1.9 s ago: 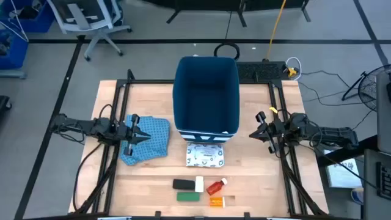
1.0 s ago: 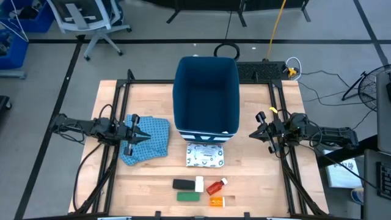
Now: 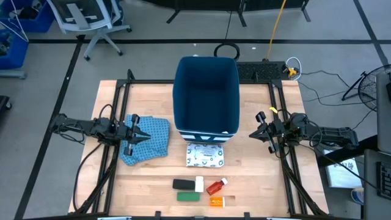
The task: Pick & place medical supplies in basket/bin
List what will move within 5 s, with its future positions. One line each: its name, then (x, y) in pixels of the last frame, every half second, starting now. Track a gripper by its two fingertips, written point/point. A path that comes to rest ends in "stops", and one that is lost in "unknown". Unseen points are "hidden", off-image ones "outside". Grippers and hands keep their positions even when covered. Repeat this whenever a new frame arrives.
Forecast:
robot's left gripper: (151, 137)/(150, 139) (151, 137)/(150, 139) (151, 137)/(150, 139) (149, 135)/(148, 137) (148, 135)/(147, 137) (158, 137)/(157, 139) (172, 150)/(172, 152) (175, 168)/(172, 179) (181, 179)/(177, 192) (182, 176)/(178, 188) (181, 180)/(179, 185)
robot's right gripper: (249, 136)/(249, 136) (249, 136)/(249, 136) (249, 136)/(249, 136) (249, 136)/(249, 136) (250, 136)/(250, 136) (249, 136)/(249, 136) (249, 136)/(249, 136) (248, 126)/(248, 126) stops

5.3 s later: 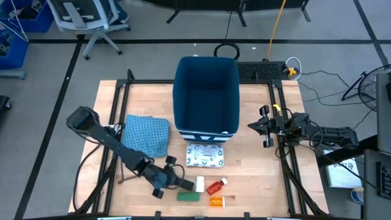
black bottle: (183, 183) (167, 175) (160, 159) (157, 139) (164, 112) (205, 94) (221, 99) (221, 111) (216, 125) (214, 128) (214, 128)
robot's left gripper: (179, 179)/(177, 183) (163, 170)/(160, 175) (154, 153)/(153, 159) (155, 137)/(154, 142) (158, 113)/(158, 119) (201, 91)/(202, 96) (214, 95)/(214, 100) (215, 110)/(215, 115) (209, 124)/(209, 128) (209, 125)/(208, 129) (218, 113)/(216, 124)

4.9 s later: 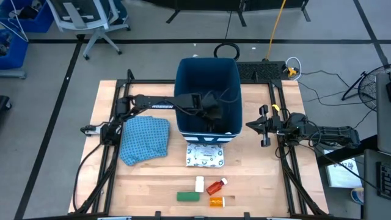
robot's left gripper: (217, 116)/(216, 125) (203, 103)/(200, 115) (161, 115)/(161, 115) (160, 134)/(160, 135) stops
robot's right gripper: (246, 125)/(246, 125) (246, 125)/(246, 125) (246, 125)/(246, 125) (246, 125)/(246, 125) (245, 126)/(245, 126) (255, 126)/(255, 126) (229, 151)/(228, 147) (222, 179)/(219, 168) (224, 189)/(220, 179) stops

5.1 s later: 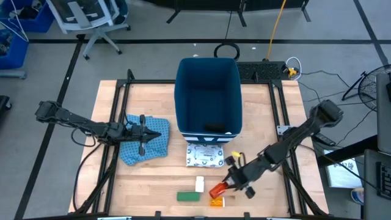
red bottle with white cap: (220, 189) (244, 169) (246, 153) (243, 131) (215, 98) (196, 102) (194, 112) (197, 118) stops
robot's right gripper: (225, 187)/(222, 181) (248, 167)/(245, 162) (256, 158)/(253, 153) (245, 132)/(244, 125) (214, 91)/(215, 85) (199, 102)/(199, 98) (199, 112)/(199, 108) (205, 120)/(205, 116) (203, 119)/(203, 113) (202, 98)/(204, 90) (231, 96)/(232, 93)

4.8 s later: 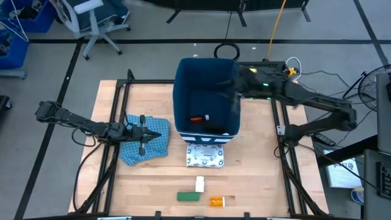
robot's left gripper: (161, 135)/(161, 135) (161, 135)/(161, 135) (161, 135)/(161, 135) (161, 135)/(161, 135) (161, 135)/(161, 135) (165, 144)/(165, 144) (180, 180)/(180, 181) (187, 194)/(185, 207) (187, 192)/(185, 206) (189, 191)/(187, 199) (184, 186)/(183, 190)
robot's right gripper: (219, 91)/(220, 83) (243, 108)/(243, 108) (252, 124)/(252, 124) (250, 129)/(250, 129) (247, 130)/(247, 130) (247, 130)/(247, 130) (247, 130)/(247, 130) (247, 130)/(247, 130) (245, 131)/(245, 131) (242, 133)/(242, 133) (241, 133)/(241, 133)

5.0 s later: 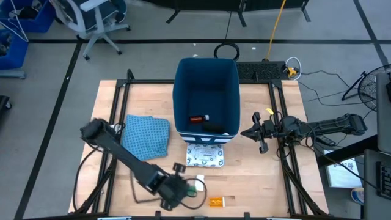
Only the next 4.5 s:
green bottle: (186, 190) (164, 151) (158, 136) (155, 126) (161, 109) (196, 99) (210, 105) (214, 117) (214, 124) (214, 123)
robot's left gripper: (184, 186)/(183, 190) (164, 148)/(163, 153) (155, 126)/(155, 131) (157, 126)/(158, 130) (160, 110)/(161, 113) (197, 95)/(197, 98) (212, 100)/(212, 103) (212, 119)/(212, 122) (212, 126)/(211, 128) (213, 116)/(212, 123)

